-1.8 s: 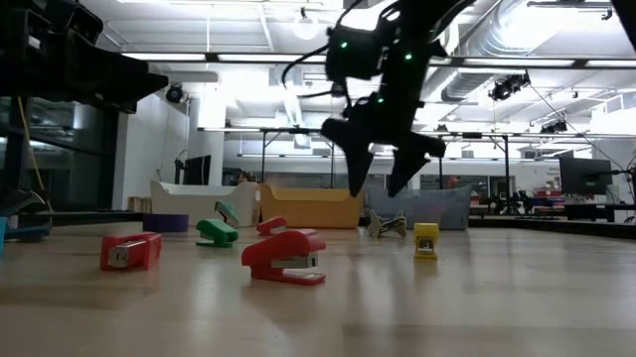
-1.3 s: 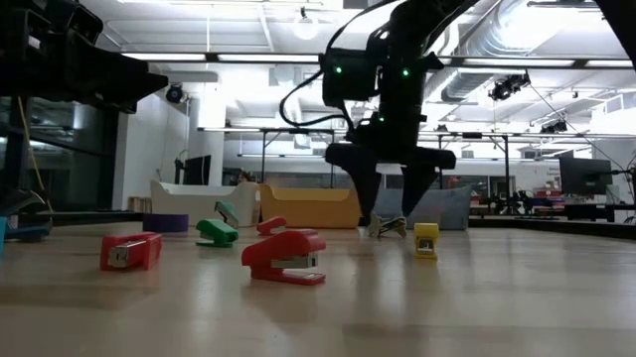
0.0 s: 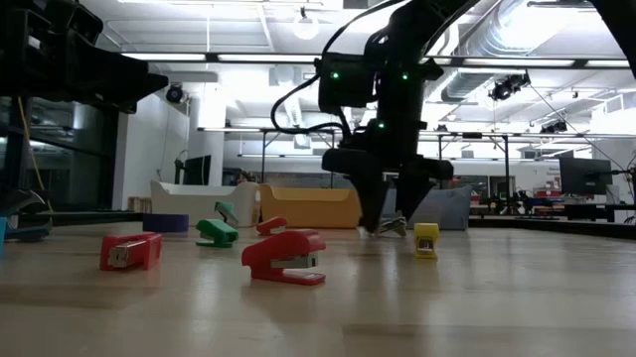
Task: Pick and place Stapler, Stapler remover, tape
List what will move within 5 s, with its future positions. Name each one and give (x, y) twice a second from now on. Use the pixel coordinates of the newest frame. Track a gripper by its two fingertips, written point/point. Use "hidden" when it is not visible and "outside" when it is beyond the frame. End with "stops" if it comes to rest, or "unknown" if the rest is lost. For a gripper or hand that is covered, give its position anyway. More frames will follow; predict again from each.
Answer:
beige staple remover: (388, 225) (385, 224) (371, 220) (335, 203) (320, 175) (328, 166) (334, 176) (339, 185) (343, 191) hidden hidden
robot's right gripper: (375, 231)/(400, 229) (381, 231)/(397, 230) (367, 227)/(377, 226) (326, 206)/(335, 208) (312, 178)/(320, 179) (323, 169)/(329, 169) (337, 181)/(338, 178) (346, 195)/(345, 191) (340, 191)/(340, 185) (343, 172)/(345, 162) (386, 164)/(383, 158)

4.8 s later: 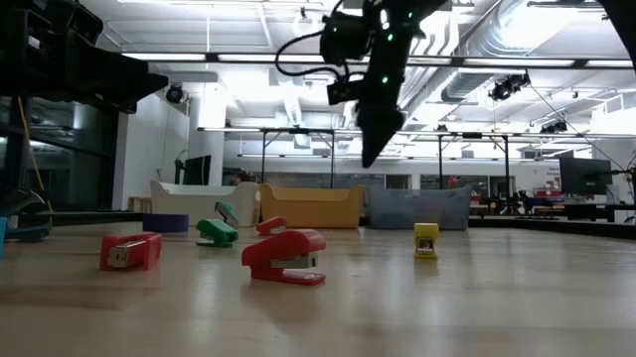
pink staple remover: hidden hidden hidden hidden hidden hidden hidden hidden hidden (609, 245) (507, 227)
yellow mini stapler: (425, 241) (425, 241) (425, 241) (425, 241) (425, 241) (425, 241) (425, 241) (425, 241) (425, 241) (425, 241) (412, 240)
robot's right gripper: (368, 167)/(367, 160) (411, 160)/(405, 155) (471, 146)/(467, 148) (612, 160)/(553, 159) outside outside outside outside outside outside (504, 239)/(482, 235)

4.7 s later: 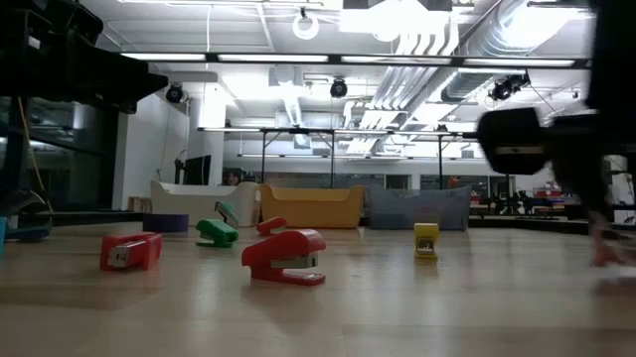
pink staple remover: (609, 245) (439, 215) (400, 203) (388, 200) (366, 188) (334, 164) (322, 161) (318, 170) (324, 179) (327, 181) hidden
yellow mini stapler: (425, 241) (403, 240) stops
robot's right gripper: outside/(606, 262) (453, 232)/(439, 228) (412, 220)/(404, 216) (394, 214)/(389, 211) (368, 200)/(367, 198) (336, 168)/(339, 167) (319, 169)/(325, 169) (320, 179)/(324, 179) (328, 184)/(333, 184) (330, 185)/(335, 185) (330, 185)/(339, 184)

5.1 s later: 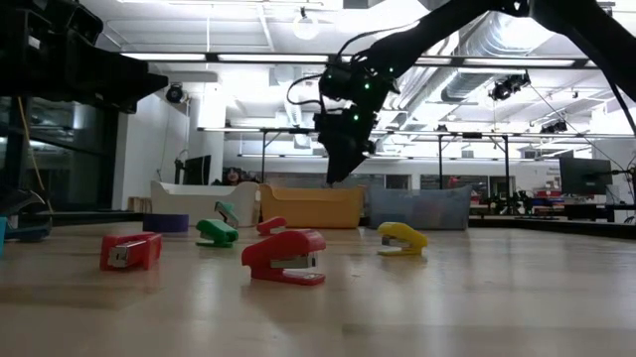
robot's right gripper: (330, 182)/(339, 180) (337, 168)/(343, 168) (380, 168)/(381, 165) (435, 202)/(428, 198) (464, 229)/(445, 224) (446, 259)/(417, 248) (443, 258)/(411, 246) (428, 250)/(399, 242) (421, 252)/(392, 245) (417, 252)/(397, 246) (411, 251)/(402, 249)

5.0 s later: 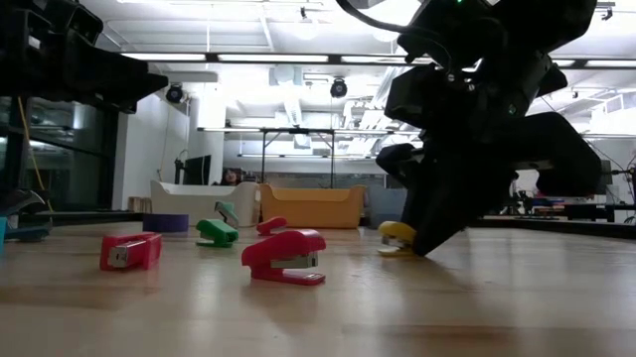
yellow mini stapler: (402, 239) (373, 225) (350, 210) (309, 158) (286, 112) (271, 78) (267, 68) (267, 65) (265, 60) stops
robot's left gripper: (165, 87)/(147, 75) (165, 87)/(147, 75) (165, 86)/(147, 74) (168, 86)/(152, 75) (176, 71)/(170, 64) (209, 73)/(207, 69) (260, 64)/(260, 60) (268, 67)/(268, 62) (268, 65)/(268, 61) (269, 58)/(269, 56) (269, 55)/(269, 53)
robot's right gripper: (411, 251)/(402, 249) (380, 236)/(376, 232) (353, 217)/(353, 216) (311, 168)/(312, 168) (287, 119)/(289, 121) (266, 76)/(268, 78) (266, 77)/(268, 78) (266, 74)/(267, 75) (265, 69)/(266, 70) stops

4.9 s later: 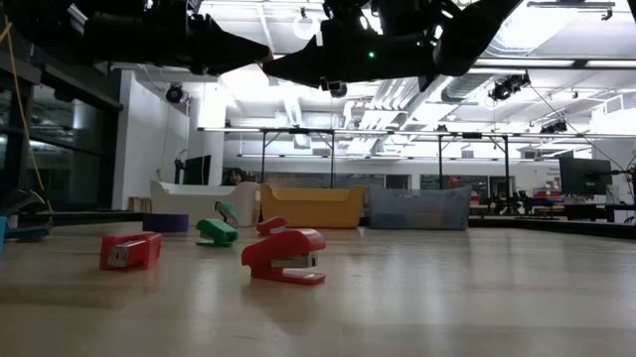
yellow mini stapler: (265, 60) (266, 61) (249, 108) (223, 151) (203, 170) hidden hidden hidden hidden hidden hidden
robot's left gripper: (269, 55)/(269, 53) (269, 55)/(269, 54) (257, 94)/(258, 96) (218, 147)/(221, 148) (200, 164)/(203, 165) (200, 180)/(208, 182) (220, 169)/(225, 170) (223, 168)/(227, 168) (233, 161)/(233, 159) (246, 152)/(244, 150) (243, 158)/(240, 154)
robot's right gripper: (265, 68)/(266, 70) (266, 78)/(269, 81) (291, 127)/(299, 127) (297, 136)/(305, 136) (299, 139)/(307, 138) (299, 141)/(307, 140) (299, 168)/(300, 165) (289, 202)/(289, 197) (296, 208)/(296, 205) (321, 209)/(322, 206) (345, 203)/(344, 202)

